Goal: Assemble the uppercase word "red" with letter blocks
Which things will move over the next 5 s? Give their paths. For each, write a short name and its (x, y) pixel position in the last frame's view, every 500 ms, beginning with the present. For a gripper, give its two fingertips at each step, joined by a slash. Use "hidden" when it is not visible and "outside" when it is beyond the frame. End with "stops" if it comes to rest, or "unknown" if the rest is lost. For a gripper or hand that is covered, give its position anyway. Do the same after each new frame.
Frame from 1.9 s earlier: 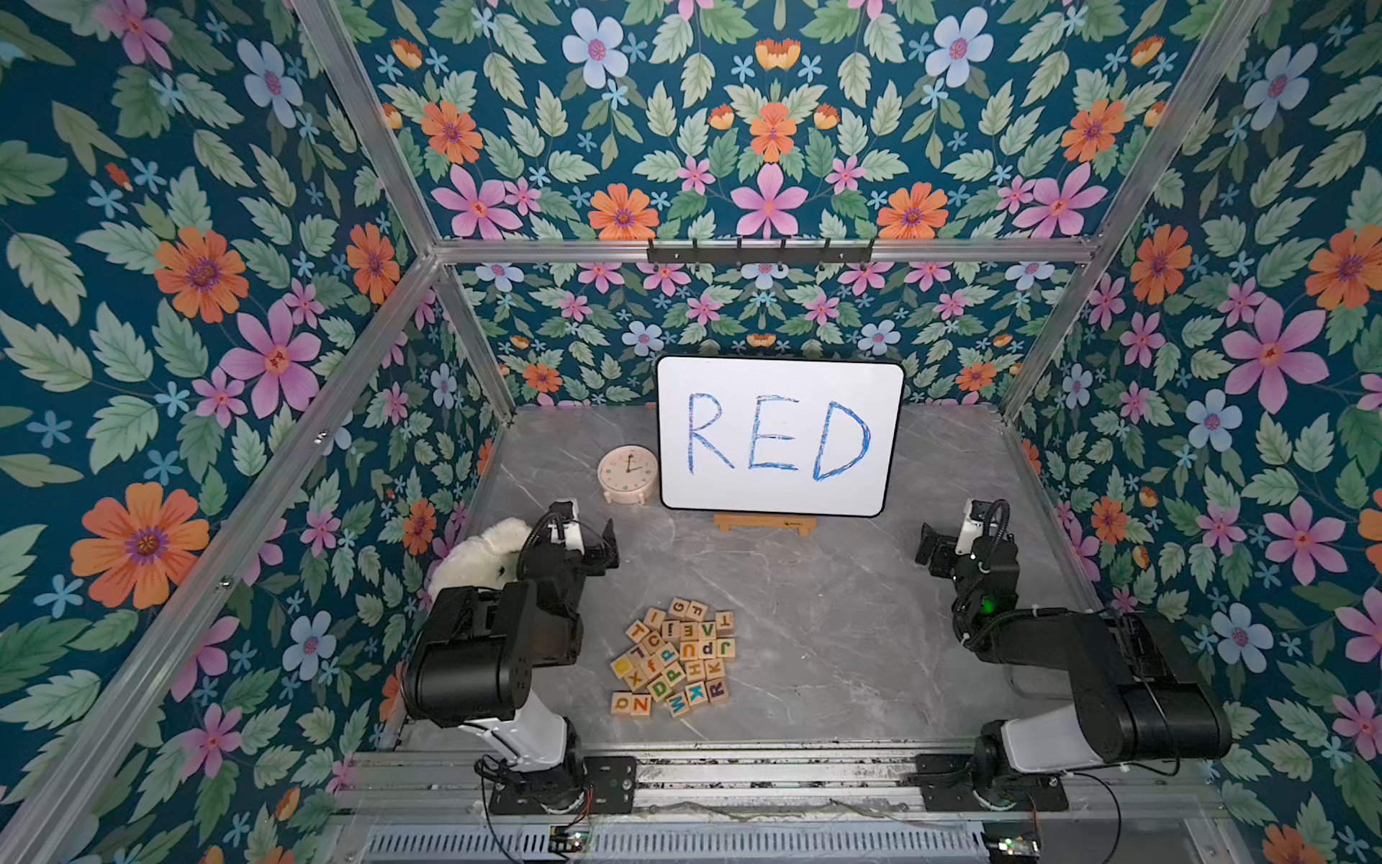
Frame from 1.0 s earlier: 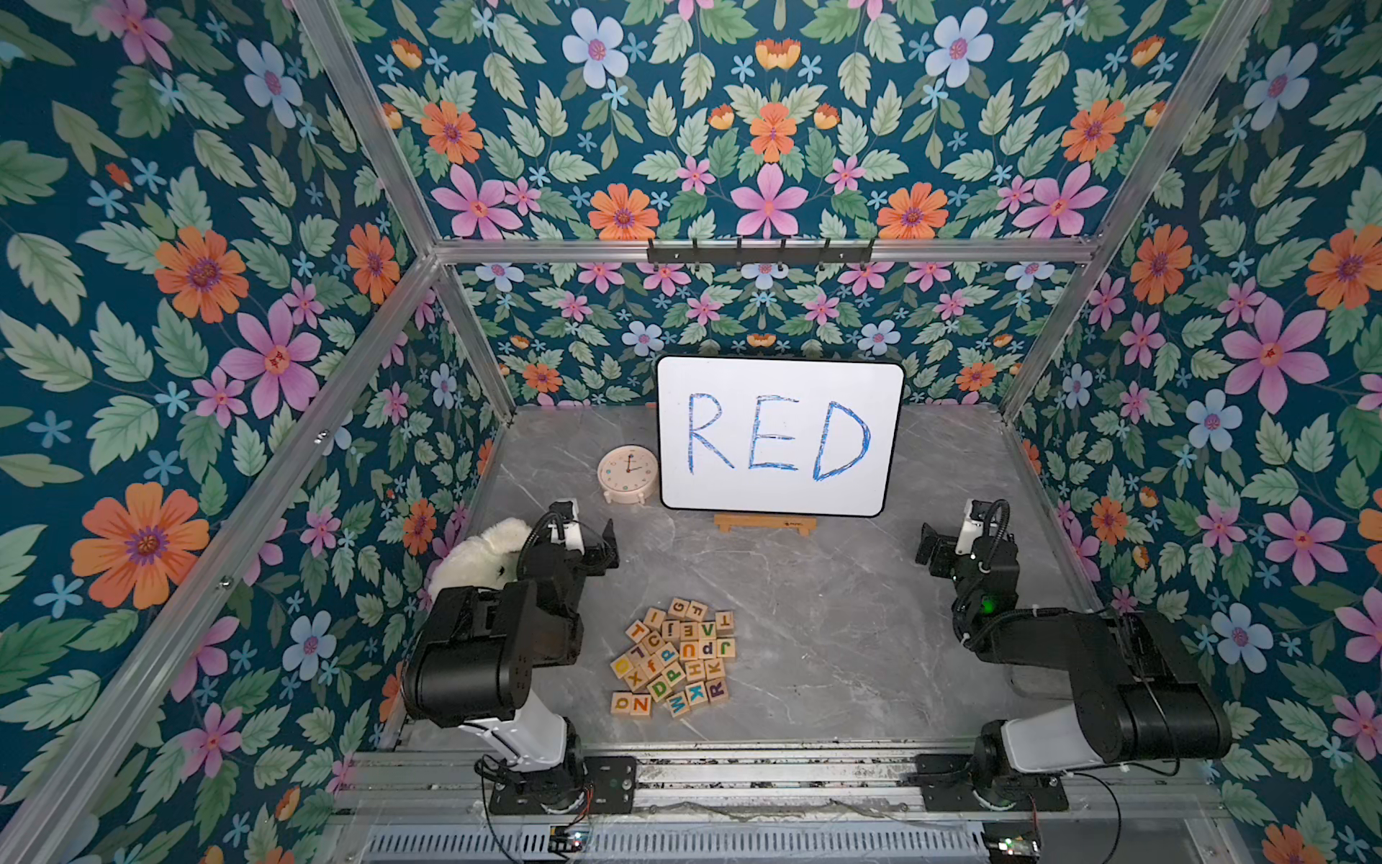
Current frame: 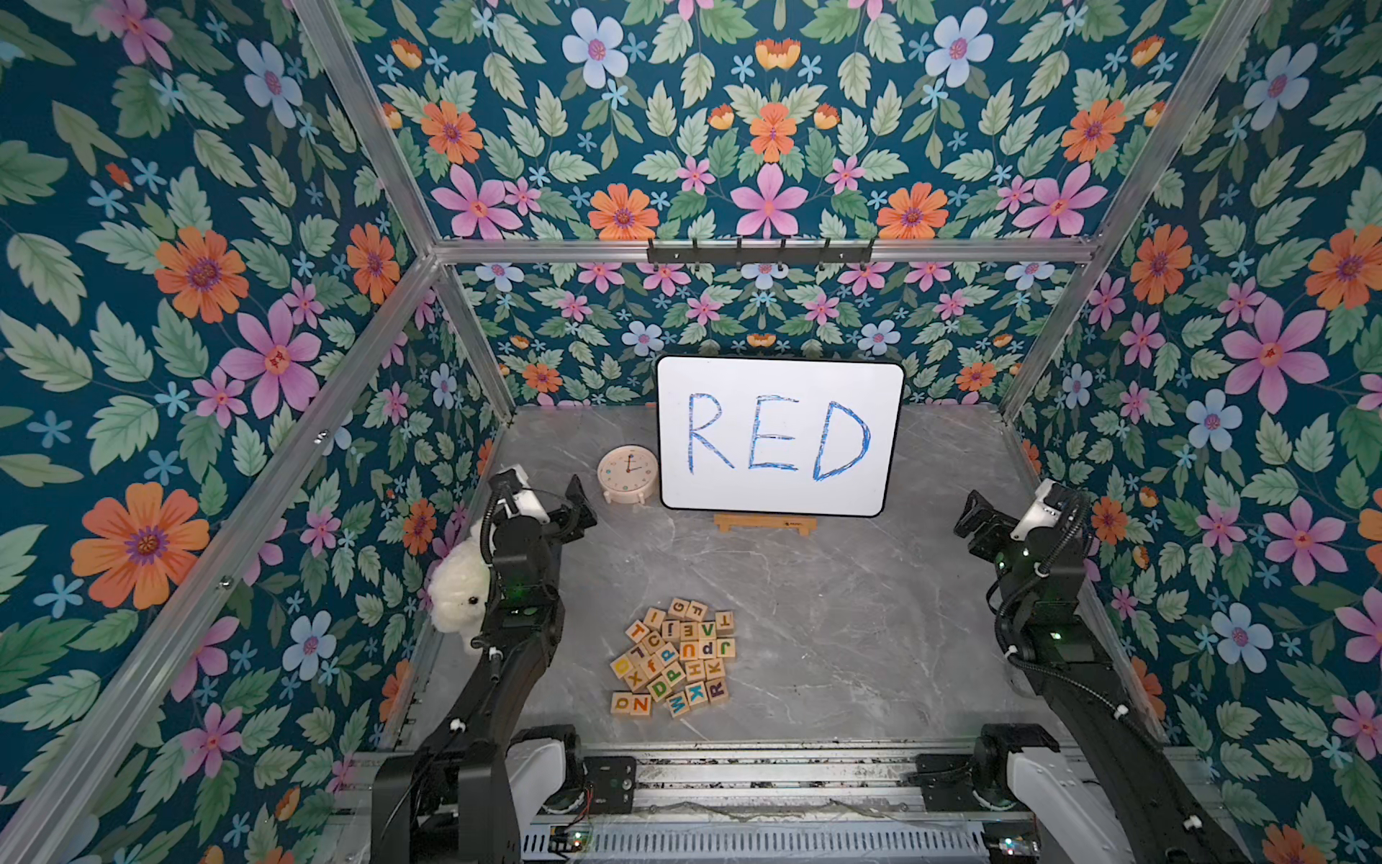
robot's left gripper: (519, 497)/(572, 478) (533, 519)/(577, 492) (600, 533)/(632, 522) (657, 566)/(689, 564) (642, 566)/(677, 561) (618, 576)/(655, 563) (604, 587)/(641, 571) stops
robot's right gripper: (972, 494)/(1027, 517) (969, 513)/(1016, 544) (888, 529)/(933, 530) (802, 631)/(830, 578) (799, 655)/(816, 597) (767, 697)/(766, 655) (738, 698)/(738, 672) (727, 699)/(727, 674) stops

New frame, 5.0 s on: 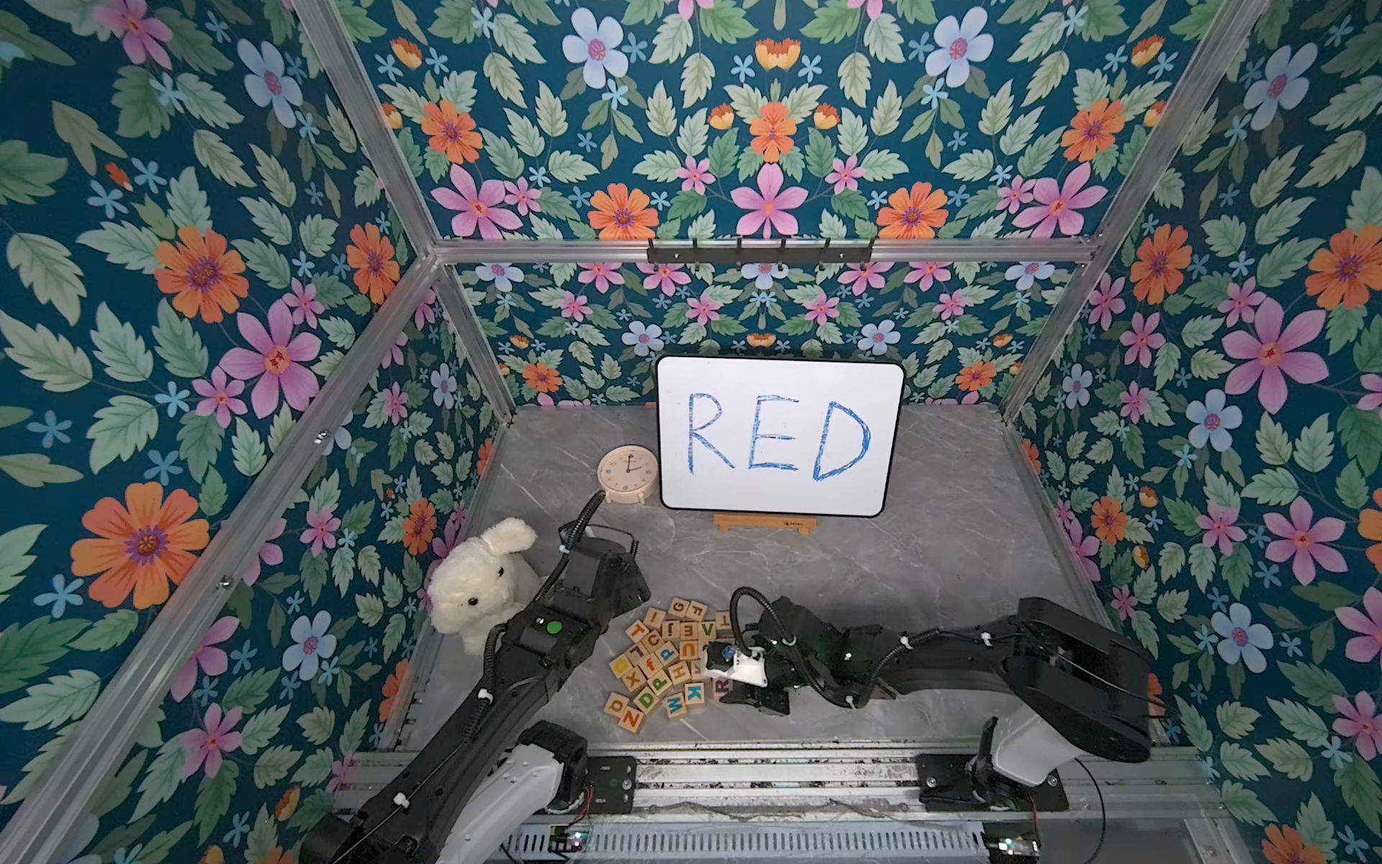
wooden letter R block: (723, 683) (798, 628) hidden hidden hidden hidden hidden hidden hidden (790, 566) (790, 566)
robot's left gripper: (600, 588)/(638, 571) (617, 577)/(654, 562) (627, 572)/(663, 557) (633, 579)/(668, 563) (644, 585)/(678, 572) stops
robot's right gripper: (722, 698)/(722, 679) (791, 641)/(799, 621) (833, 573)/(850, 572) (803, 577)/(820, 577) (796, 574)/(812, 572) (790, 569)/(805, 568) (785, 568)/(801, 567) (781, 573)/(803, 571) (793, 561)/(820, 559) (811, 597)/(841, 575) (798, 607)/(824, 579)

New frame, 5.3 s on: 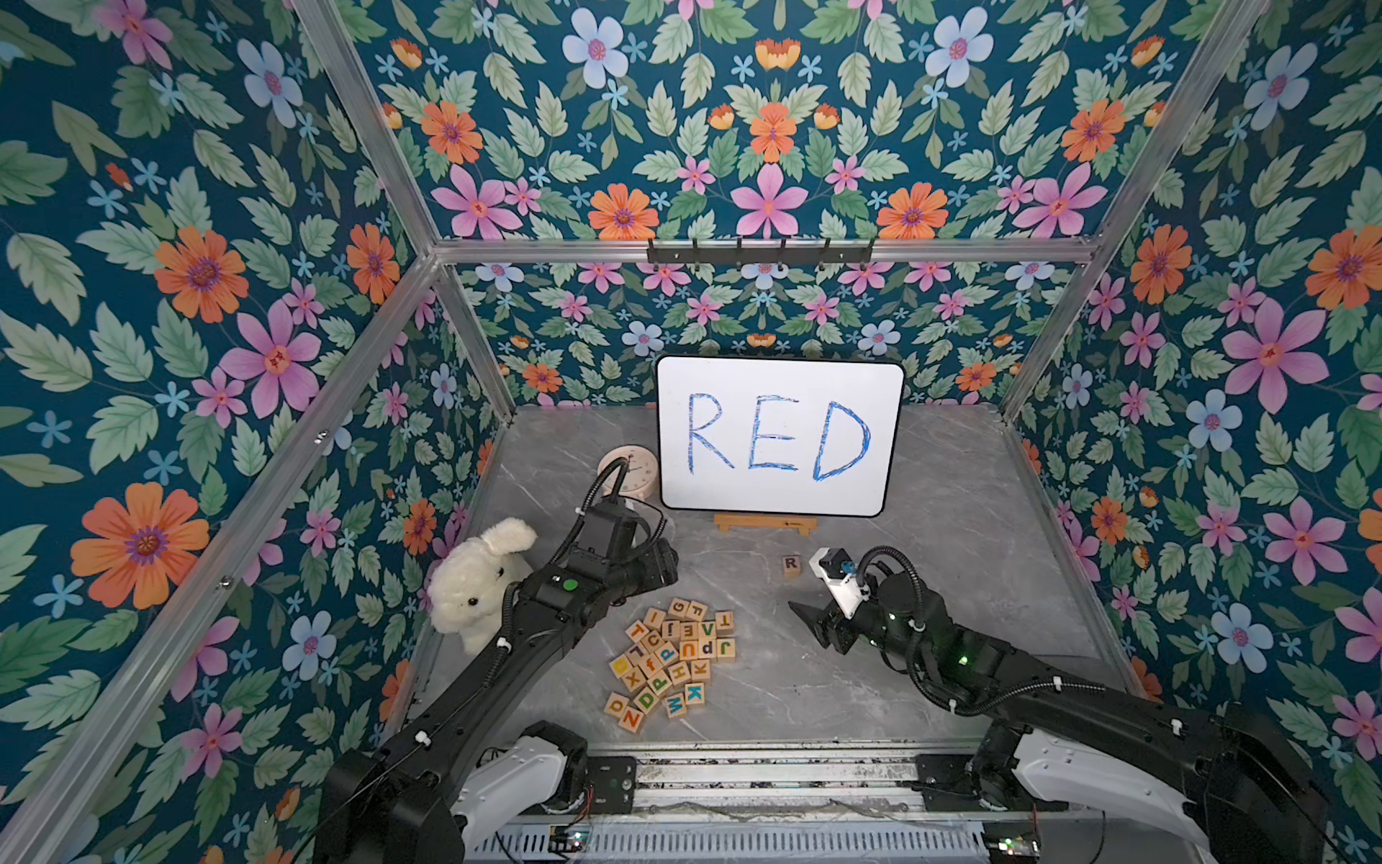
robot's left gripper: (638, 568)/(676, 557) (623, 567)/(663, 552) (604, 566)/(643, 548) (582, 565)/(621, 544) (570, 576)/(608, 551) stops
robot's right gripper: (789, 604)/(815, 574) (760, 596)/(781, 561) (732, 612)/(748, 573) (696, 619)/(706, 587) (685, 622)/(691, 601) (682, 635)/(688, 612) stops

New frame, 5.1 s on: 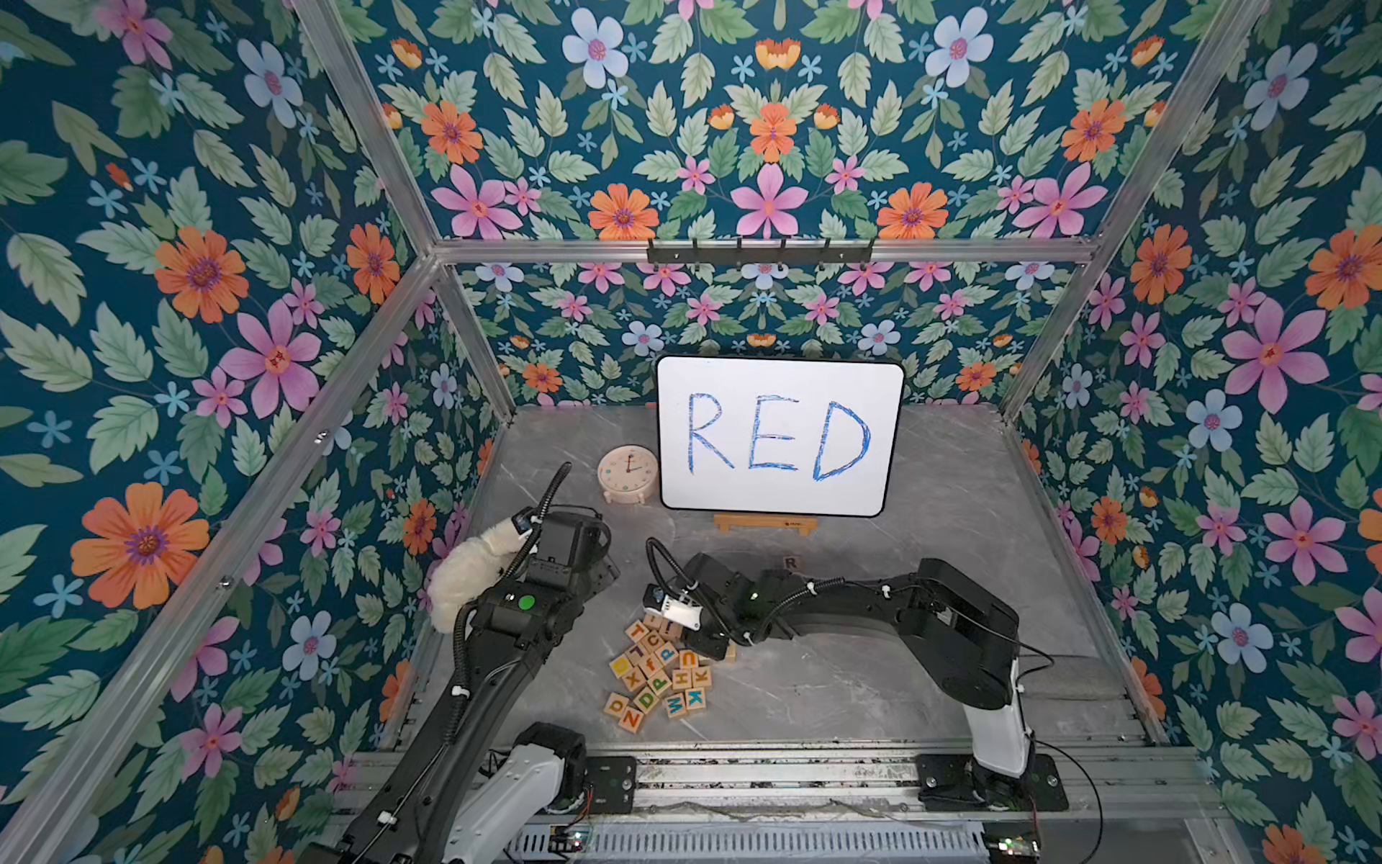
wooden letter E block: (689, 629) (696, 618) (729, 604) (799, 599) hidden hidden hidden (833, 611) (831, 611) hidden hidden
robot's left gripper: (561, 582)/(599, 557) (561, 580)/(598, 554) (599, 567)/(634, 547) (675, 559)/(708, 549) (710, 575)/(745, 573) (705, 587)/(741, 586) stops
robot's right gripper: (684, 638)/(690, 620) (682, 624)/(689, 607) (716, 606)/(727, 590) (793, 605)/(808, 595) (830, 614)/(846, 609) (833, 615)/(850, 613) (825, 618)/(843, 616) (814, 618)/(842, 613) (829, 635)/(856, 628) (821, 621)/(847, 614) (820, 611)/(845, 605)

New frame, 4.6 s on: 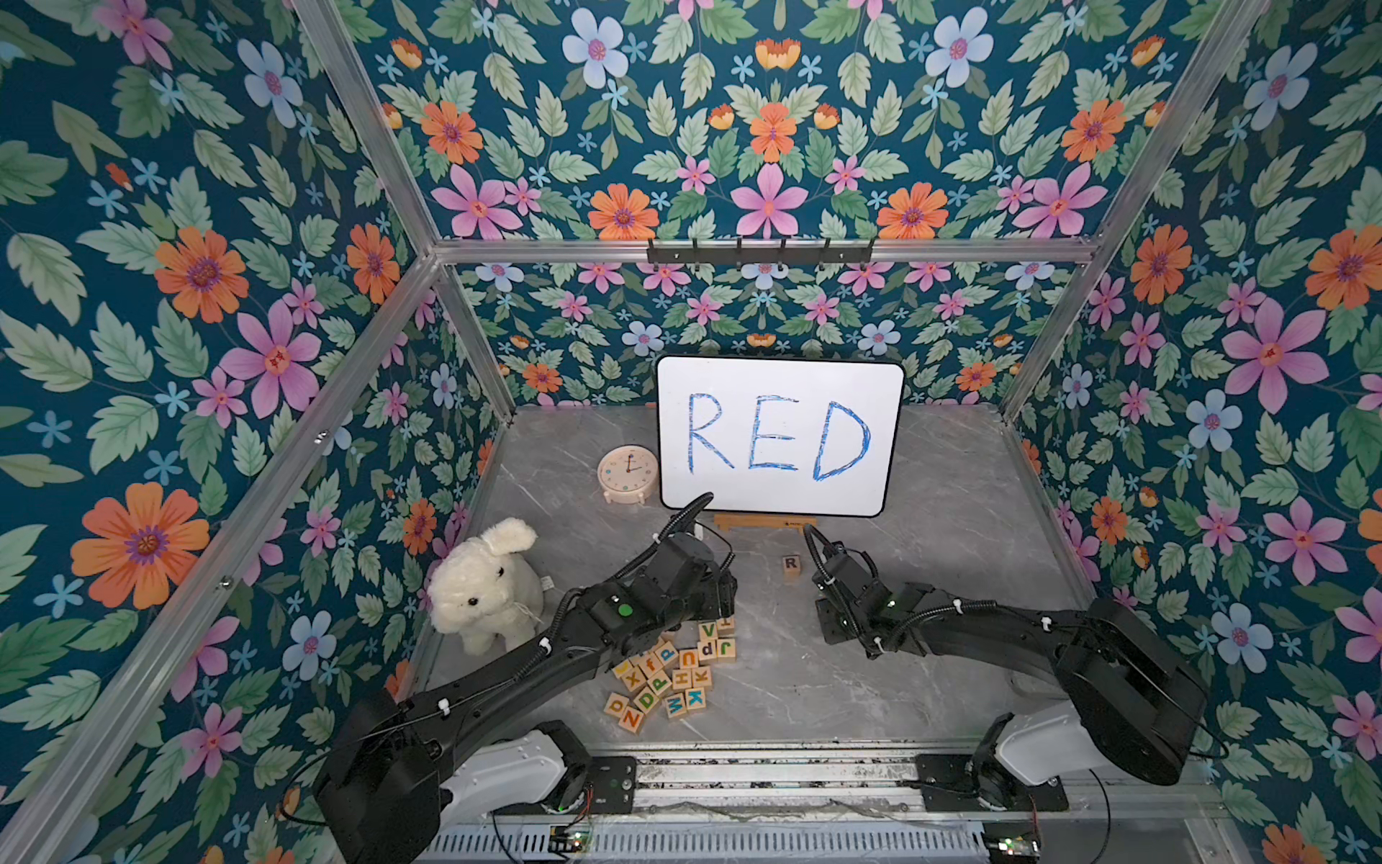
robot's left gripper: (698, 586)/(735, 584) (698, 583)/(735, 581) (698, 583)/(735, 581) (698, 582)/(735, 580) (697, 579)/(735, 577) (695, 579)/(733, 577) (696, 580)/(734, 579) (697, 578)/(735, 576) (687, 576)/(723, 574) (658, 599)/(697, 593) (640, 601)/(678, 589)
robot's right gripper: (821, 616)/(846, 609) (820, 611)/(845, 604) (824, 608)/(841, 604) (818, 592)/(834, 588) (811, 566)/(827, 564) (804, 562)/(819, 560) (800, 560)/(819, 558) (803, 550)/(823, 549) (822, 556)/(840, 553) (849, 572)/(870, 568) (846, 582)/(867, 578)

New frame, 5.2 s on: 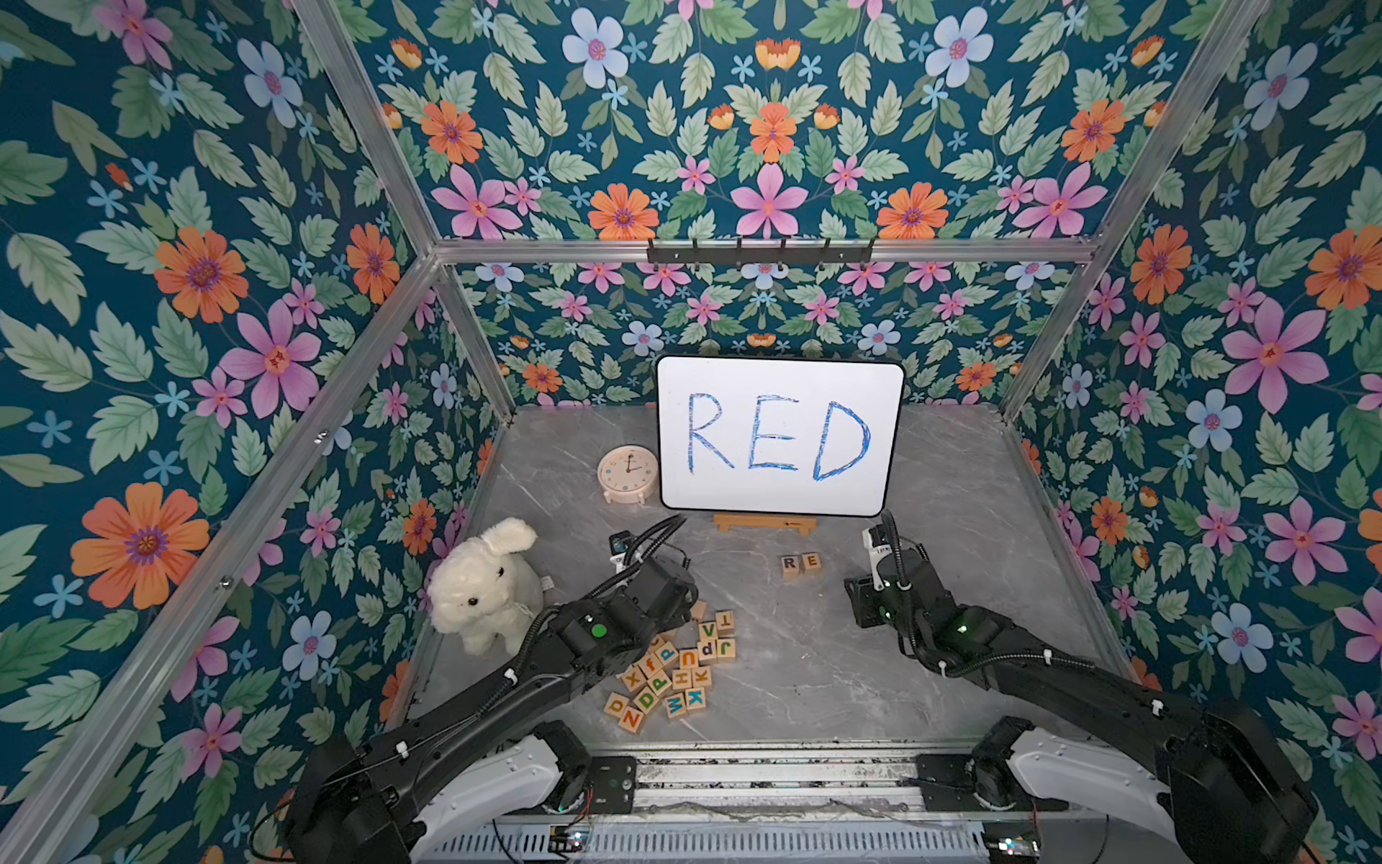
robot's left gripper: (638, 602)/(677, 590) (635, 601)/(673, 588) (628, 595)/(668, 581) (608, 564)/(647, 547) (593, 550)/(630, 532) stops
robot's right gripper: (845, 583)/(866, 580) (844, 584)/(865, 581) (840, 580)/(861, 576) (770, 610)/(786, 590) (670, 683)/(676, 655) (654, 706)/(656, 689) (647, 716)/(651, 699) (650, 721)/(655, 702) (650, 719)/(657, 695) stops

